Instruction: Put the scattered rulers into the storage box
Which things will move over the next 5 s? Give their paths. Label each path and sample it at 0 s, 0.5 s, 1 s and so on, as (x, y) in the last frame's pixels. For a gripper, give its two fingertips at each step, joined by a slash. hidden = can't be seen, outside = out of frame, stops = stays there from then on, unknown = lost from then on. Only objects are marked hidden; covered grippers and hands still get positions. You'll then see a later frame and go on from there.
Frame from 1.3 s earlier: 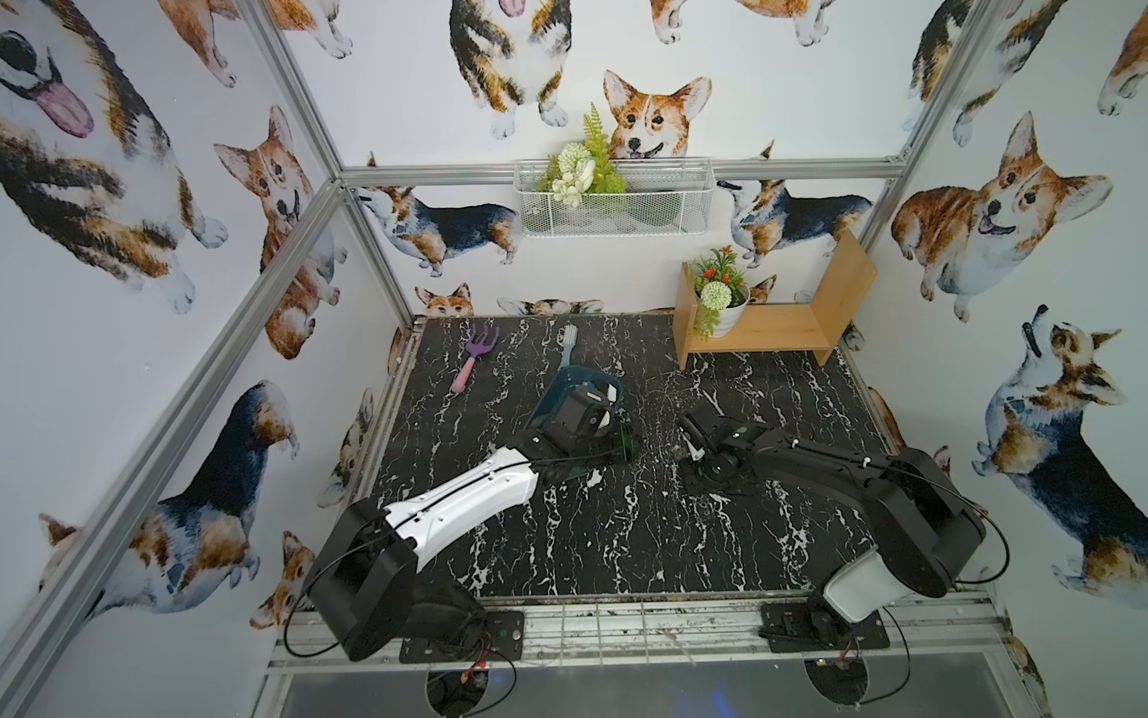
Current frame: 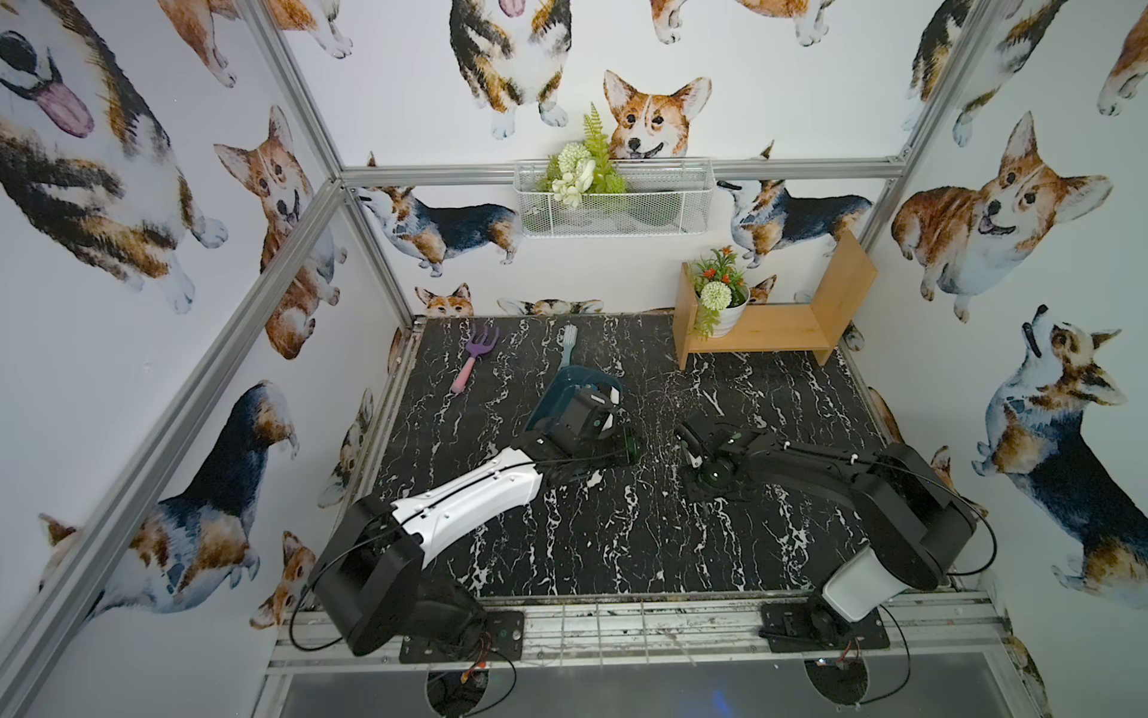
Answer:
clear plastic ruler: (692, 477) (694, 470) (687, 438) (671, 409) (663, 401) (641, 389) (613, 378) (585, 388) (584, 408) (583, 425) (582, 427)
left gripper: (637, 461)/(640, 442) (642, 451)/(645, 432) (648, 439)/(649, 420) (655, 425)/(654, 407) (662, 413)/(660, 405) (645, 397)/(643, 391) (618, 383)/(616, 378) (585, 389)/(586, 384) (587, 404)/(589, 399) (588, 416)/(592, 411) (586, 409)/(593, 398)
right gripper: (692, 495)/(689, 488) (695, 487)/(693, 481) (689, 457)/(688, 452) (670, 433)/(670, 428) (661, 430)/(664, 421) (669, 422)/(672, 408) (680, 414)/(682, 398) (689, 421)/(691, 405) stops

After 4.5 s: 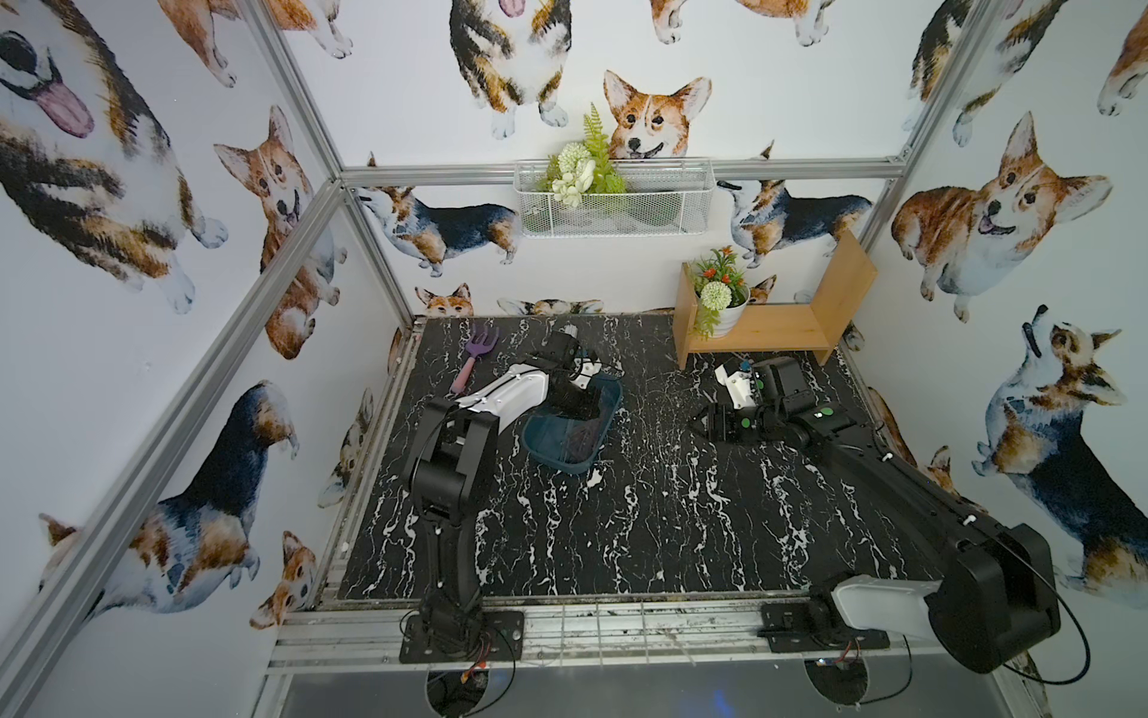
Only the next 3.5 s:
left gripper: (588, 416)/(592, 411) (586, 409)/(593, 398) (574, 398)/(581, 382) (543, 420)/(547, 401) (515, 449)/(519, 431) (504, 456)/(507, 439) (504, 445)/(506, 427) (506, 445)/(508, 427)
right gripper: (691, 431)/(692, 415) (691, 429)/(692, 413) (721, 413)/(721, 396) (737, 418)/(738, 400) (749, 445)/(750, 428) (756, 456)/(756, 440) stops

